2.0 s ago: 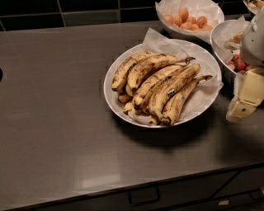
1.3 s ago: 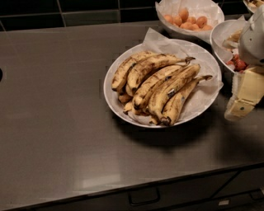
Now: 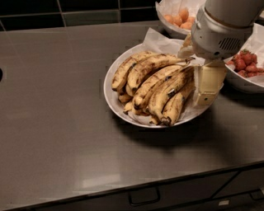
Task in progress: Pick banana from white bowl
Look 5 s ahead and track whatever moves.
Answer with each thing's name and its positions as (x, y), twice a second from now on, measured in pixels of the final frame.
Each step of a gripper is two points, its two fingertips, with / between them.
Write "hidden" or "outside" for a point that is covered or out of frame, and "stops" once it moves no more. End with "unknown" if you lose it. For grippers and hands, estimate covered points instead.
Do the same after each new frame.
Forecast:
robot gripper: (179, 55)/(197, 106) (173, 56)/(192, 105) (167, 61)/(186, 103) (166, 63)/(184, 103) (165, 65)/(183, 102) (165, 67)/(180, 101) (165, 70)/(177, 96) (163, 67)/(178, 97) (163, 66)/(177, 96) (164, 67)/(177, 95) (164, 68)/(176, 95)

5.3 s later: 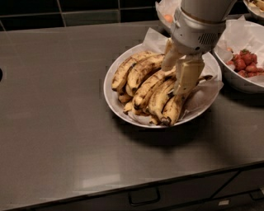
robot gripper: (164, 69)/(176, 94) (164, 72)/(176, 96) (164, 74)/(175, 98) (164, 76)/(176, 100) (164, 76)/(176, 100) (164, 76)/(176, 99) (164, 76)/(176, 98) (164, 77)/(176, 98) (165, 77)/(176, 98) (164, 78)/(173, 95) (164, 79)/(172, 94)

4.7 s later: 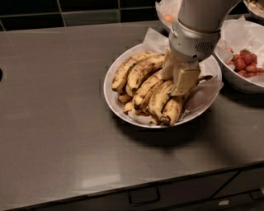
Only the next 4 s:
spotted banana with sticker: (170, 91) (169, 91) (169, 91) (168, 93) (167, 95) (168, 94) (170, 91) (169, 84) (169, 77)
robot gripper: (164, 78)/(172, 94) (164, 79)/(172, 94) (164, 79)/(172, 94) (167, 78)/(173, 94) (170, 79)/(177, 94) (172, 77)/(178, 93) (173, 73)/(179, 91) (172, 64)/(178, 82) (171, 54)/(177, 73)

